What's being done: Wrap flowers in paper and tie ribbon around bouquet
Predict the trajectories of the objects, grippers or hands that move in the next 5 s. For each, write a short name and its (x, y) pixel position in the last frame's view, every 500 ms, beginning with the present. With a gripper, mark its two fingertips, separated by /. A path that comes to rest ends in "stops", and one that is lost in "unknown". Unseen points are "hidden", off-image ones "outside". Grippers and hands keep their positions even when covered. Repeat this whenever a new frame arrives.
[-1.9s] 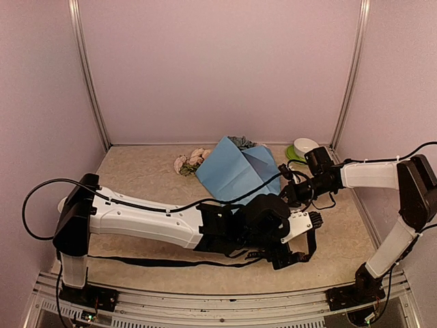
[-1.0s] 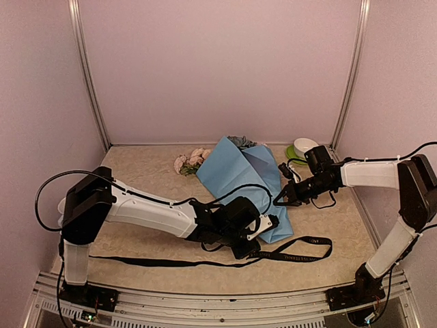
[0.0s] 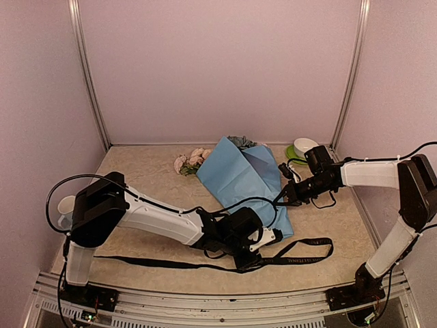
flower bouquet in blue paper: (239, 183) (238, 179) (237, 176) (237, 174) (237, 174) (238, 179) (238, 184) (237, 192) (237, 197) (237, 200) (236, 202)
black printed ribbon: (229, 262) (230, 261) (233, 260) (240, 258) (247, 261) (239, 256) (231, 251) (224, 243) (216, 240) stops
robot's left gripper: (257, 252)/(261, 265) (260, 257)/(260, 257) (301, 225)/(301, 225) (332, 211)/(335, 218) (319, 223)/(329, 256) (253, 264)/(256, 275) (229, 250)/(235, 259) (218, 227)/(225, 232) (204, 219)/(213, 223) (200, 208)/(218, 216) (137, 231)/(161, 227)
robot's right gripper: (275, 203)/(275, 203) (275, 202)/(275, 202) (273, 194)/(273, 194) (273, 194)/(273, 194) (273, 193)/(273, 193) (273, 193)/(273, 193) (271, 202)/(271, 202) (266, 217)/(266, 217) (264, 229)/(264, 229) (264, 232)/(264, 232) (264, 233)/(264, 233)

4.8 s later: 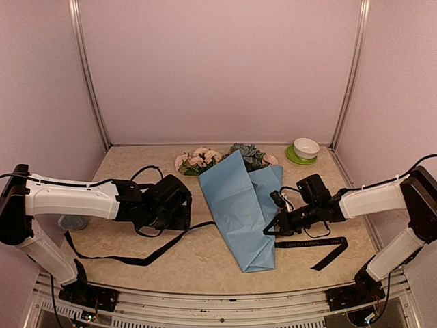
black printed ribbon: (214, 239) (214, 239) (215, 239) (215, 239) (216, 239) (219, 239) (229, 240) (245, 241) (262, 242) (269, 245) (272, 246)
robot's left gripper: (168, 217)/(189, 218) (105, 246)/(126, 231) (100, 261)/(115, 240) (106, 261)/(123, 237) (103, 274)/(120, 253) (119, 251)/(122, 246) (148, 229)/(148, 229) (169, 199)/(169, 199) (212, 186)/(212, 186) (250, 206)/(250, 206) (250, 214)/(250, 214)
robot's right gripper: (264, 233)/(264, 233) (264, 233)/(264, 233) (263, 234)/(263, 234) (262, 235)/(263, 235) (262, 236)/(262, 236) (262, 235)/(262, 235) (262, 235)/(262, 235) (255, 238)/(255, 238) (251, 244)/(251, 244) (253, 246)/(254, 246) (260, 233)/(271, 233)

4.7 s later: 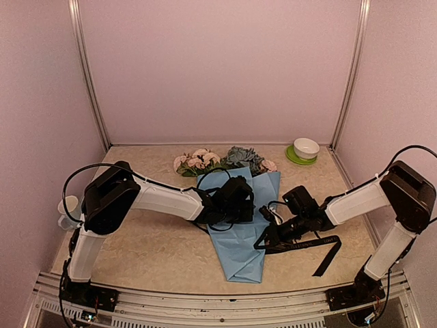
black printed ribbon: (272, 246) (272, 246) (272, 246) (271, 245) (278, 224) (272, 205) (251, 210) (240, 232) (230, 244) (223, 251) (222, 251)
robot's right gripper: (255, 247)/(258, 248) (279, 229)/(302, 229) (318, 228)/(343, 237) (323, 237)/(332, 242) (337, 191)/(338, 191) (321, 127)/(321, 127) (256, 158)/(257, 158) (211, 217)/(211, 215) (210, 227)/(216, 200) (248, 235)/(254, 234) (244, 240)/(251, 241)

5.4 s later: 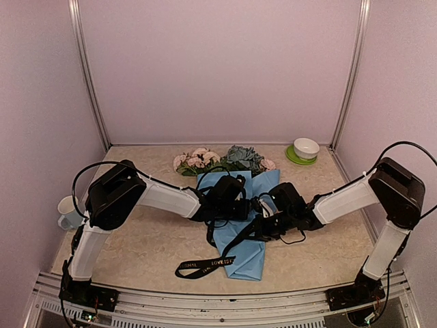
black printed ribbon: (222, 250) (222, 248) (222, 247) (222, 245) (220, 243) (235, 252) (239, 256) (239, 256) (240, 256) (237, 254) (237, 248)
robot's left gripper: (247, 210)/(247, 210) (247, 212)/(247, 212) (255, 209)/(255, 209) (258, 211)/(258, 211) (243, 180)/(243, 180) (295, 240)/(295, 240) (278, 221)/(293, 252) (265, 220)/(275, 244) (231, 231)/(244, 254) (227, 240)/(234, 252) (234, 238)/(234, 238)
robot's right gripper: (243, 236)/(244, 236) (242, 232)/(242, 232) (244, 231)/(244, 231) (237, 231)/(237, 231) (247, 231)/(247, 232) stops

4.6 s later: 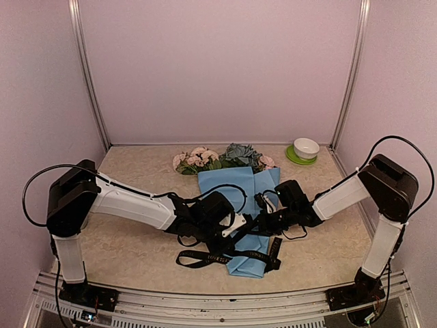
black printed ribbon: (236, 254) (238, 246) (245, 239) (247, 238) (246, 237) stops
robot's left gripper: (229, 241)/(233, 249) (235, 228)/(235, 228) (224, 192)/(225, 192) (229, 210)/(229, 210) (226, 220)/(227, 220) (228, 221)/(228, 221) (224, 216)/(225, 216) (223, 206)/(223, 206) (226, 208)/(226, 208) (225, 211)/(225, 211) (223, 213)/(235, 223)
robot's right gripper: (247, 231)/(247, 231) (247, 231)/(247, 232) (247, 230)/(248, 231) (248, 230)/(250, 231) (257, 197)/(260, 198) (236, 200)/(238, 200) (237, 211)/(239, 210) (237, 218)/(240, 216) (233, 221)/(236, 219) (237, 217)/(237, 217) (238, 215)/(238, 215)

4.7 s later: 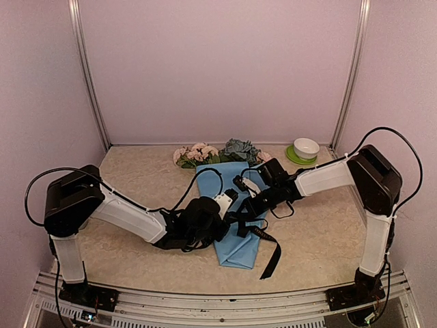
robot's left gripper: (227, 214)/(229, 216) (226, 211)/(238, 223) (217, 205)/(231, 217) (219, 208)/(229, 215) (221, 210)/(229, 215) (225, 215)/(226, 215) (226, 216)/(226, 216) (227, 215)/(227, 215) (222, 210)/(229, 216) (221, 209)/(228, 214) (224, 194)/(237, 203)
robot's right gripper: (238, 214)/(238, 214) (238, 218)/(238, 218) (239, 223)/(241, 222) (242, 223)/(243, 222) (245, 204)/(247, 203) (234, 201)/(237, 199) (228, 214)/(232, 212) (231, 217)/(234, 216) (232, 214)/(232, 214) (236, 215)/(238, 215) (239, 216)/(239, 216)

